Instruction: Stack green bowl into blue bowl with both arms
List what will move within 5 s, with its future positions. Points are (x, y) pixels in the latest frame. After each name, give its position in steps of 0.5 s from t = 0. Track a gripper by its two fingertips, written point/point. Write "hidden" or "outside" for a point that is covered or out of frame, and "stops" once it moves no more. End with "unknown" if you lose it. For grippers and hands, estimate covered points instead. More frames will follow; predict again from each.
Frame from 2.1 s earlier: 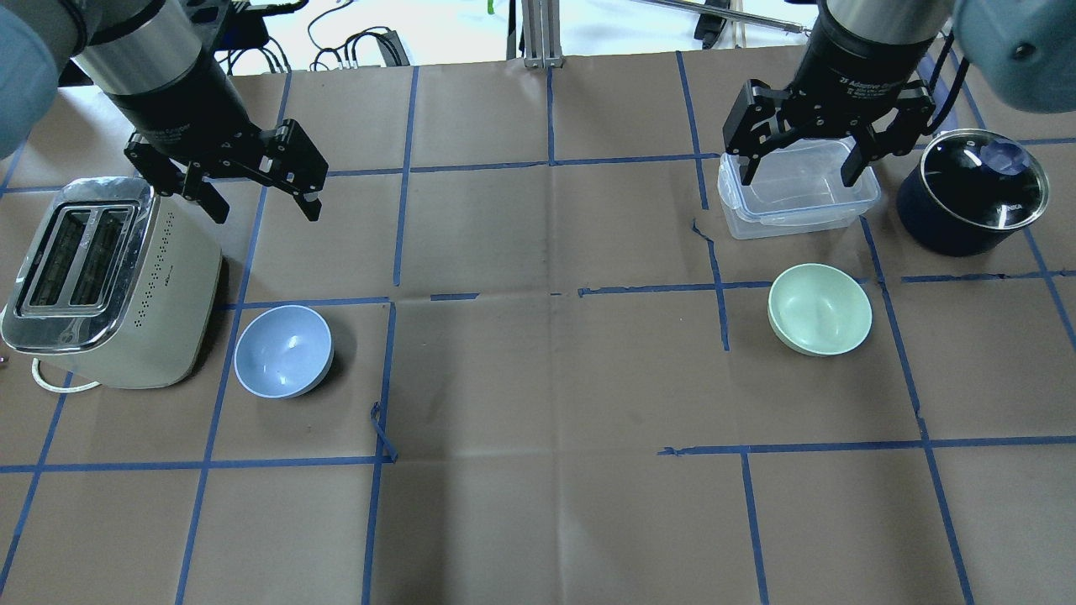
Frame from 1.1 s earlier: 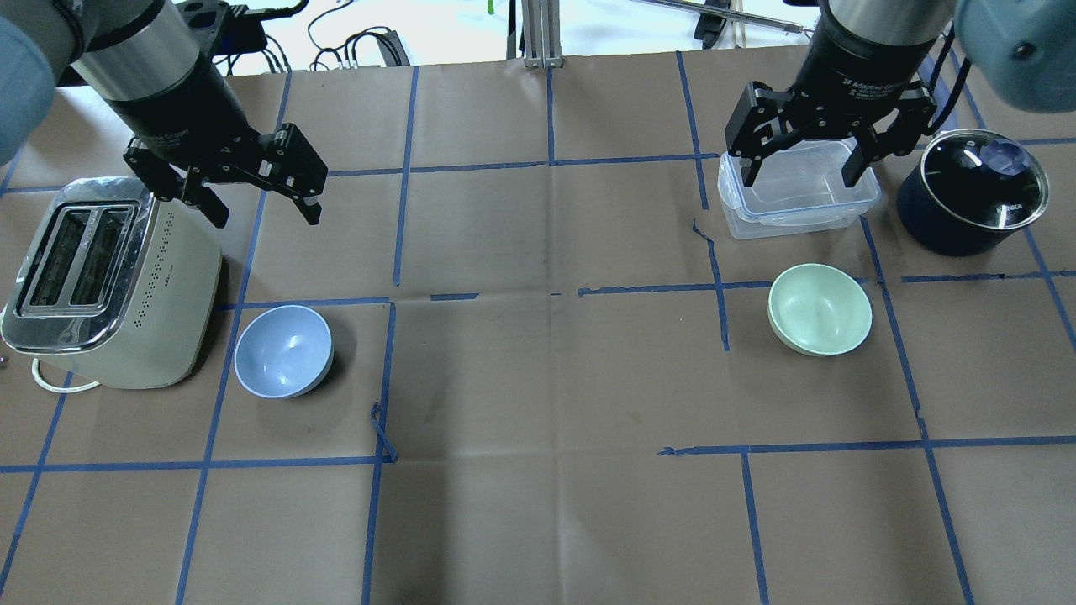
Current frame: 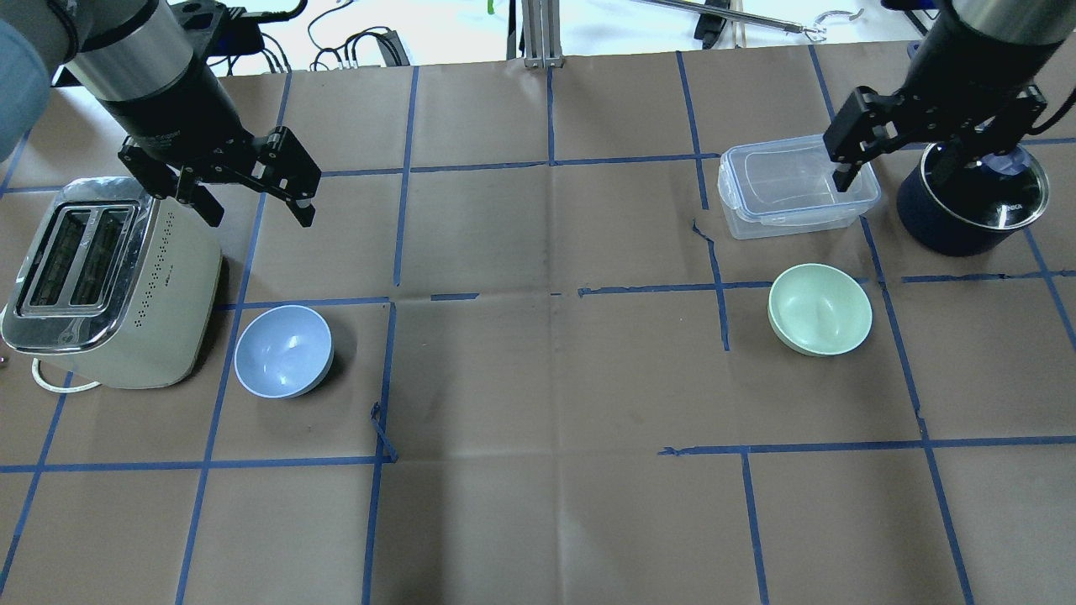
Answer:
blue bowl: (282, 351) (282, 351) (282, 351) (282, 351) (282, 351) (282, 351) (282, 350) (325, 320) (388, 276) (482, 267) hidden
green bowl: (819, 309) (819, 309) (819, 309) (819, 309) (819, 309) (819, 309) (819, 309) (819, 309) (819, 309) (827, 296) (857, 244)
robot's left gripper: (223, 221)/(307, 220) (209, 213)/(293, 214) (209, 220)/(286, 219) (237, 259)/(304, 258) (284, 325)/(344, 327) (305, 348)/(358, 350) (323, 352)/(340, 353) (331, 322)/(334, 322) (426, 278)/(429, 278) (541, 276)/(544, 277) (573, 297)/(576, 299)
robot's right gripper: (841, 186)/(933, 183) (959, 224)/(1049, 221) (986, 253)/(1074, 255) (941, 265)/(1027, 269) (886, 294)/(960, 297) (847, 301)/(914, 301) (835, 312)/(898, 311) (834, 313)/(894, 312) (851, 314)/(872, 314) (867, 300)/(870, 300) (905, 245)/(908, 245)

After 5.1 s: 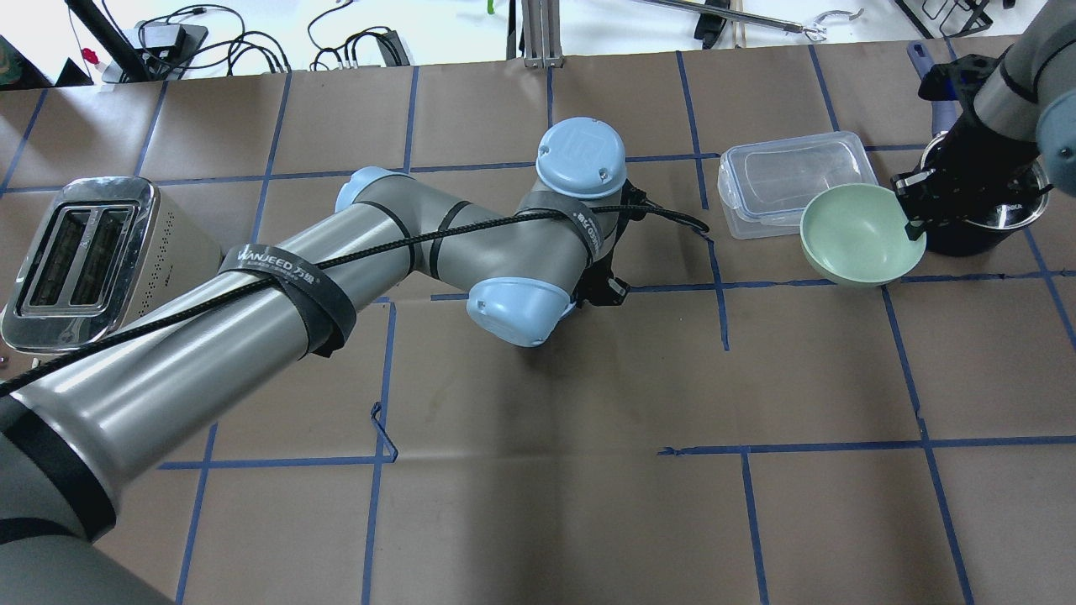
green bowl: (863, 234) (858, 225) (854, 217) (850, 208) (707, 209) (560, 237) (522, 262) (532, 268) (542, 273) stops
robot's left gripper: (576, 299)/(578, 300) (573, 296)/(592, 305) (515, 241)/(576, 266) (357, 223)/(438, 237) (268, 234)/(353, 236) (261, 242)/(347, 242) stops
robot's right gripper: (912, 235)/(915, 235) (942, 196)/(946, 196) (944, 194)/(948, 194) (916, 206)/(920, 206) (763, 209)/(767, 209) (619, 243)/(622, 243) (576, 266)/(580, 266) (584, 263)/(587, 263) (589, 272)/(592, 272) (581, 270)/(603, 271) (593, 229)/(661, 232)

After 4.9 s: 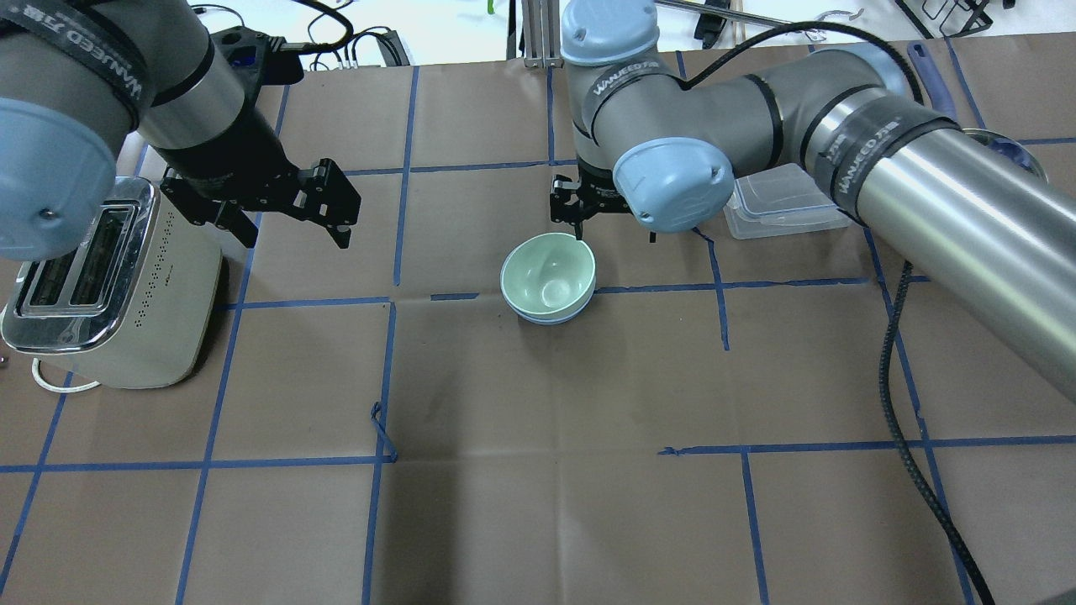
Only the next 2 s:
robot's right gripper: (587, 235)/(649, 237) (649, 219)/(730, 220) (735, 220)/(828, 217) (742, 218)/(836, 216) (742, 216)/(837, 214)

